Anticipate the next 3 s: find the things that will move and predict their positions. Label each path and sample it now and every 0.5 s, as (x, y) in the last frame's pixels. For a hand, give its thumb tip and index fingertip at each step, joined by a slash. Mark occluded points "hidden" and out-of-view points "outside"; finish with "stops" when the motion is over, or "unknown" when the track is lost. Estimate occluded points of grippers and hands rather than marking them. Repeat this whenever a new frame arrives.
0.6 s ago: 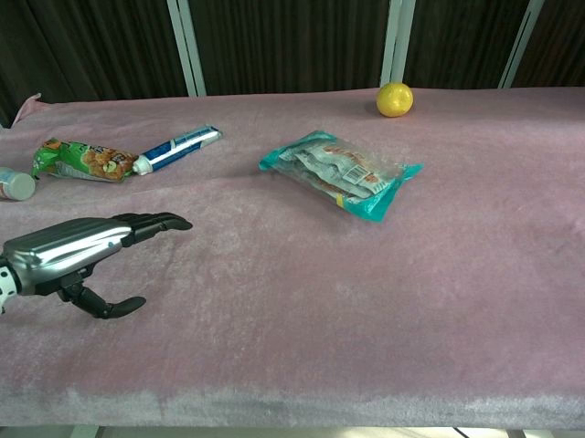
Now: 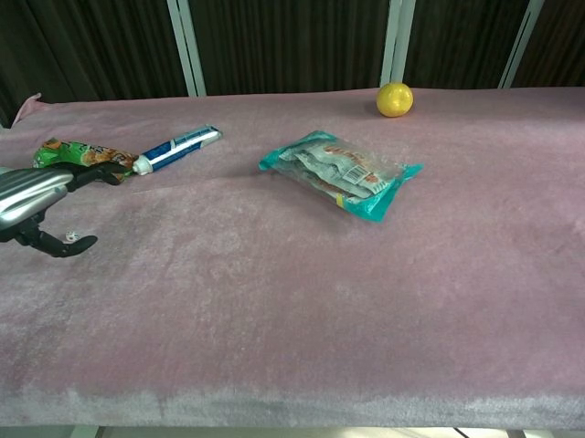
small white die: (72, 236) (72, 236) (72, 236) (72, 237) (71, 231) (101, 207) (137, 202)
robot hand: (96, 238)/(119, 183) (65, 236)/(79, 217) (65, 239)/(76, 225) (71, 243)/(78, 233) (73, 235)/(76, 227) (100, 209)/(106, 197) (133, 202)/(144, 184)

